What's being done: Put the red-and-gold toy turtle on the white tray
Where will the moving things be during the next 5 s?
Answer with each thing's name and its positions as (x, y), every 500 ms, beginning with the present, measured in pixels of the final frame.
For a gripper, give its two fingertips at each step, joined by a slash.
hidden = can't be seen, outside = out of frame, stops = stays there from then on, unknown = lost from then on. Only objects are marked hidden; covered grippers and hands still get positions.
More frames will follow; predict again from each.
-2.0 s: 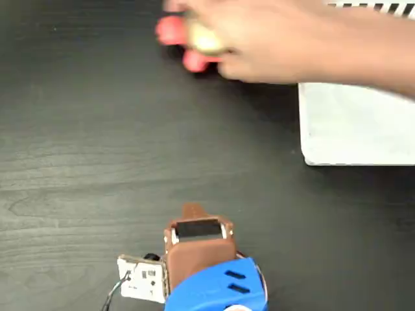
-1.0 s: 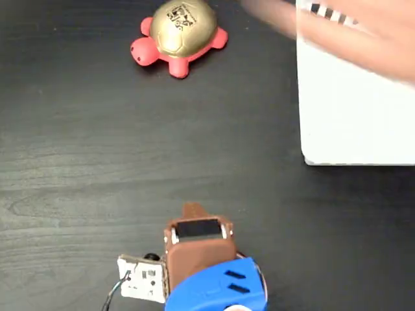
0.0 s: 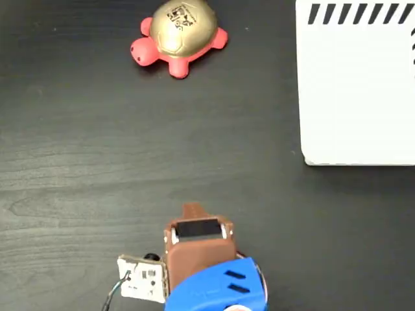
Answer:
robot gripper: (191, 204)/(194, 209) (191, 204)/(194, 209) (191, 204)/(194, 209) (191, 204)/(194, 209) (188, 184)/(191, 191) (181, 135)/(184, 145) (184, 56)/(192, 84) (181, 16)/(195, 63) (186, 6)/(206, 59) (182, 6)/(208, 56) (178, 8)/(202, 54)

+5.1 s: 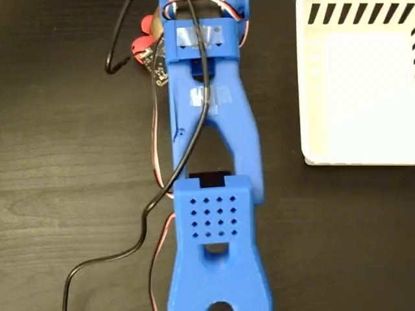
red-and-gold toy turtle: (182, 34) (180, 35) (180, 33) (177, 17) (211, 62) (313, 58) (350, 54) (364, 57) (367, 59) (358, 57) (357, 62)
robot gripper: (178, 8)/(201, 54) (175, 12)/(197, 53) (175, 10)/(197, 51) (177, 1)/(195, 37) (211, 37)/(230, 83) (322, 33)/(324, 83) (363, 31)/(358, 79) (378, 37)/(371, 81) (382, 37)/(374, 83) (380, 25)/(370, 85) (364, 15)/(354, 65)

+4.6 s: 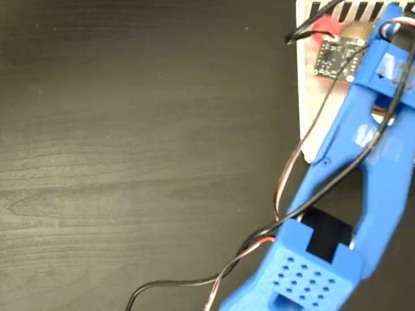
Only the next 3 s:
red-and-gold toy turtle: (356, 56) (357, 63) (358, 70) stops
robot gripper: (380, 23)/(370, 85) (360, 13)/(350, 60) (339, 3)/(331, 36) (247, 25)/(244, 45) (173, 101)/(178, 115) (186, 182)/(190, 190) (187, 200)/(191, 206)

